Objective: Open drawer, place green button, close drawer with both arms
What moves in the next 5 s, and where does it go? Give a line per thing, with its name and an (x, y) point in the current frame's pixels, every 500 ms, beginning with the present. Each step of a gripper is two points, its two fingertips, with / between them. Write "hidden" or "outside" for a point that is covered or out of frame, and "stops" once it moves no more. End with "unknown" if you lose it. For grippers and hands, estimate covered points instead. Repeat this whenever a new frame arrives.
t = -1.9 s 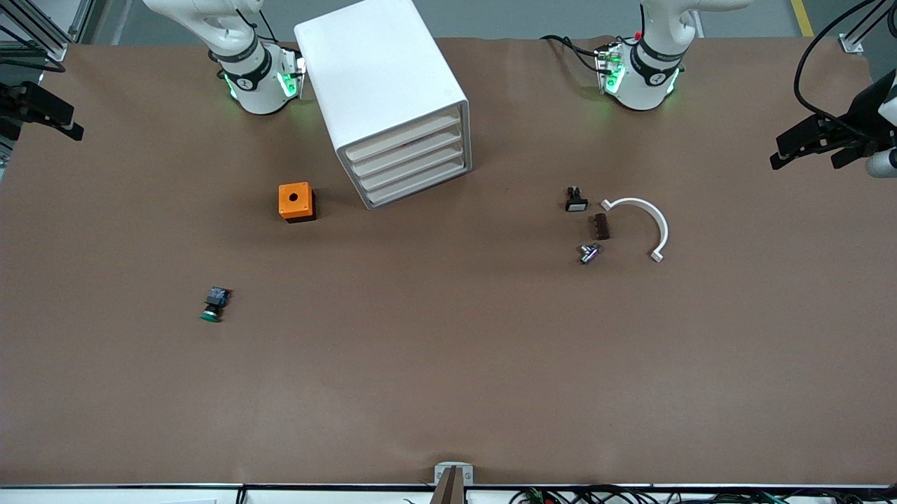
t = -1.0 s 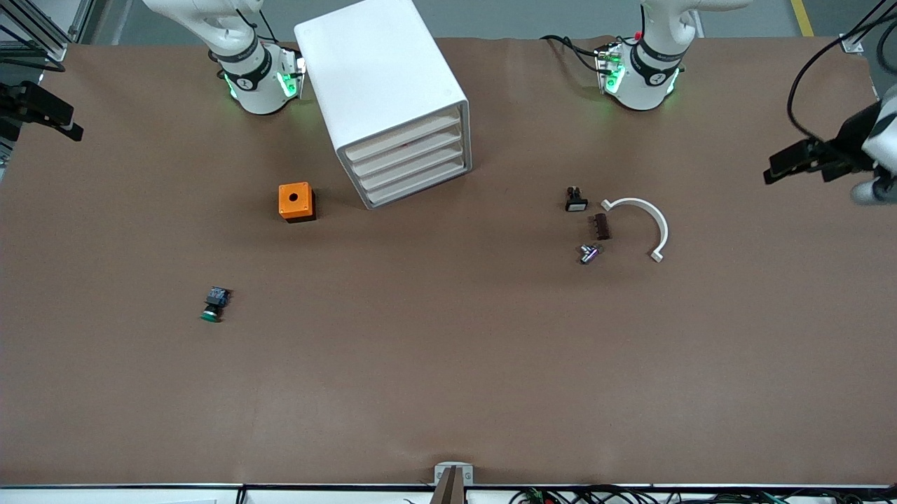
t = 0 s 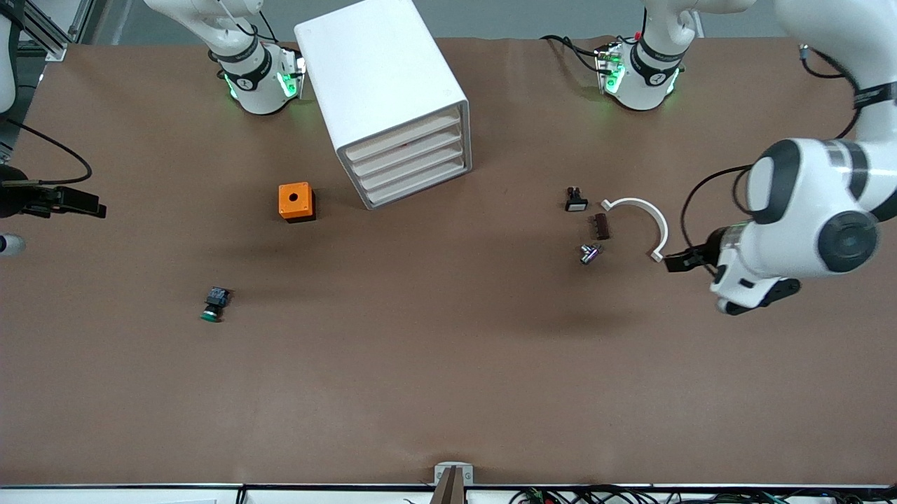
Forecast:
green push button: (216, 304) (216, 304) (216, 304) (216, 304) (216, 304) (216, 304) (216, 304) (216, 304) (213, 302) (192, 288) (150, 246)
robot's left gripper: (669, 260)/(711, 244) (605, 255)/(634, 223) (553, 257)/(567, 218) (504, 233)/(512, 198) (477, 205)/(482, 177) (461, 183)/(464, 168) (454, 174)/(456, 161) (443, 161)/(445, 148) (440, 152)/(441, 144) (441, 150)/(441, 146) (444, 156)/(444, 152)
robot's right gripper: (51, 213)/(102, 213) (81, 243)/(128, 246) (136, 285)/(177, 290) (166, 296)/(202, 305) (187, 297)/(220, 307) (197, 296)/(231, 305) (197, 296)/(230, 304) (198, 292)/(230, 300) (211, 294)/(226, 297) (196, 283)/(212, 287) (145, 230)/(162, 235)

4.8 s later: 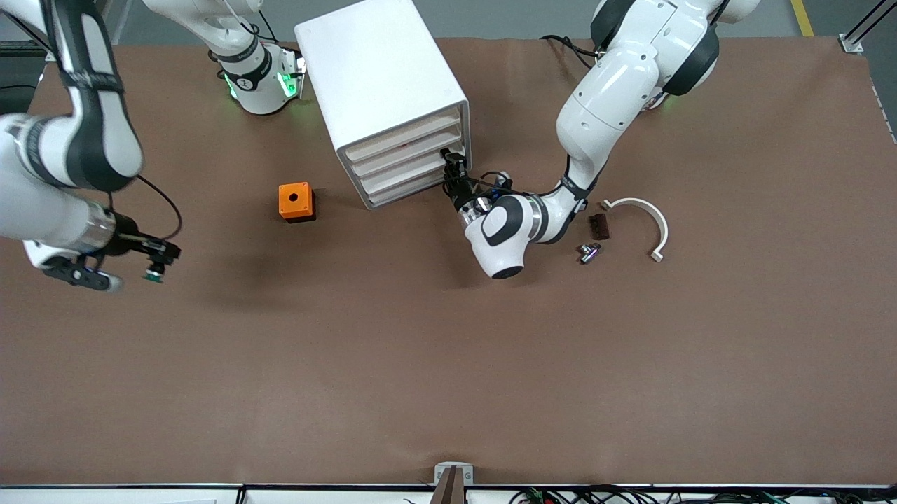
green push button: (160, 263) (129, 209) (196, 213) (263, 217) (324, 217) (380, 212) (400, 207) (416, 203) (431, 198) stops
white cabinet drawer: (398, 140) (405, 157) (412, 170) (418, 183) (422, 190) stops
robot's left gripper: (442, 152)/(442, 149) (449, 168)/(450, 163) (463, 192)/(464, 187) (468, 202)/(468, 196) (469, 211)/(471, 194) (474, 232)/(482, 204) (502, 256)/(522, 223) (517, 270)/(545, 241) (517, 296)/(547, 270) (506, 304)/(539, 282) (493, 300)/(528, 280)
robot's right gripper: (160, 249)/(177, 254) (134, 191)/(151, 198) (198, 195)/(214, 205) (265, 198)/(279, 211) (333, 206)/(345, 219) (386, 201)/(398, 214) (415, 191)/(428, 202) (420, 194)/(432, 205) (430, 186)/(442, 197) stops

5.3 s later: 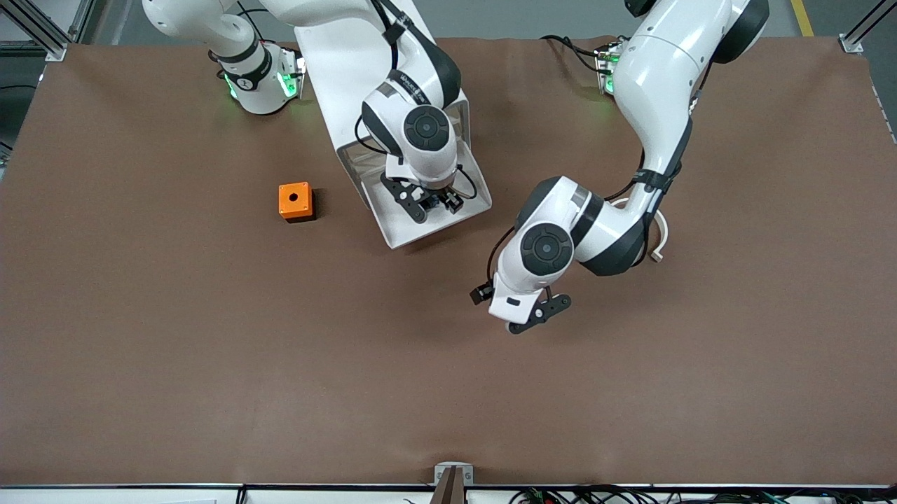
green push button: (428, 200) (428, 200) (428, 200) (428, 200) (427, 200) (417, 187) (408, 171) (404, 164) hidden hidden hidden
white cabinet drawer: (422, 190) (422, 190) (422, 190) (422, 190) (422, 190) (415, 176) (406, 159) (401, 148) (397, 140) stops
robot's left gripper: (483, 295)/(519, 277) (464, 284)/(501, 267) (454, 275)/(489, 259) (437, 259)/(472, 243) (426, 246)/(459, 230) (412, 231)/(443, 213) (399, 217)/(429, 197) (393, 202)/(422, 182) (389, 199)/(417, 178) (388, 200)/(416, 178) (445, 266)/(473, 242)
robot's right gripper: (429, 183)/(448, 204) (405, 187)/(438, 212) (292, 197)/(339, 211) (155, 204)/(208, 207) (89, 196)/(142, 196) (88, 195)/(142, 195) (63, 195)/(119, 195) (36, 183)/(96, 182) (42, 160)/(102, 159) (25, 150)/(88, 149) (18, 145)/(74, 145)

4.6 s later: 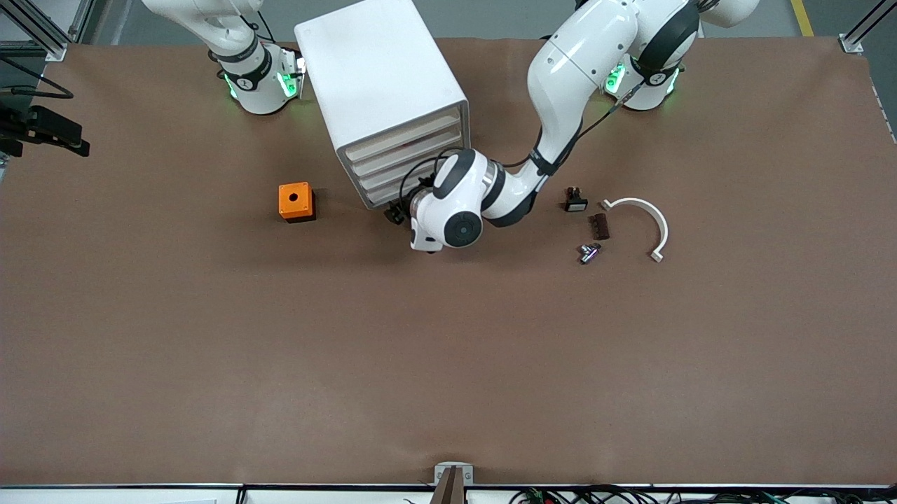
robot's left gripper: (391, 203)/(418, 181) (453, 271)/(483, 247) (552, 295)/(589, 273) (658, 271)/(703, 257) (728, 210)/(776, 205) (767, 185)/(820, 181) (787, 171)/(844, 168) (789, 170)/(847, 167) (788, 172)/(845, 169) (785, 175)/(843, 172) (779, 182)/(835, 179)
robot's right gripper: (24, 151)/(86, 150) (18, 144)/(74, 145) (26, 148)/(82, 149) (26, 145)/(82, 146) (12, 143)/(71, 146) stops

